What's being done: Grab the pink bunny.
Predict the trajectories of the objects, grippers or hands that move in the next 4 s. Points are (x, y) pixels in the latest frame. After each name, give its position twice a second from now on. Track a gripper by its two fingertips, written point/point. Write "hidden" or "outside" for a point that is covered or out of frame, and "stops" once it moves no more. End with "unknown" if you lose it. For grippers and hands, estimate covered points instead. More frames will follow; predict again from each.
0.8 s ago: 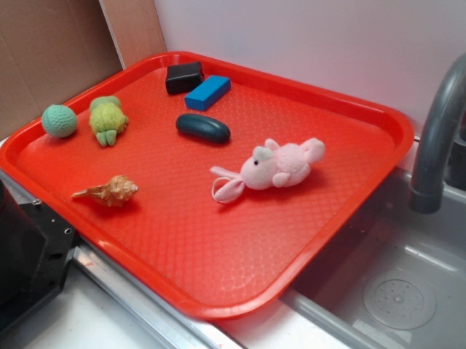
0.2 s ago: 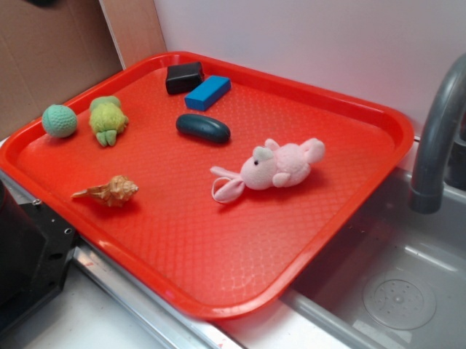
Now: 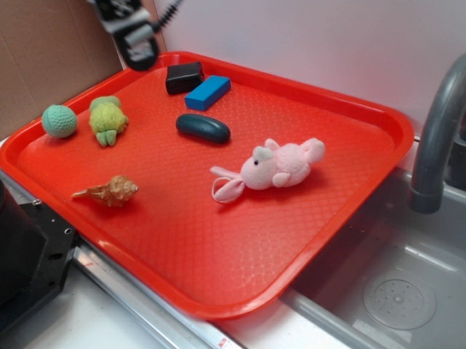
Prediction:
pink plush bunny: (271, 168) (271, 168) (271, 168) (271, 168) (281, 169) (266, 153) (197, 112) (127, 68) (95, 36)
robot's right gripper: (134, 48)/(153, 72) (201, 90)/(205, 114) (217, 97)/(224, 123) (265, 133)/(275, 164) (302, 161)/(310, 195) (309, 170)/(313, 193) (236, 110)/(242, 130) (119, 69)/(138, 79) (129, 48)/(153, 55)

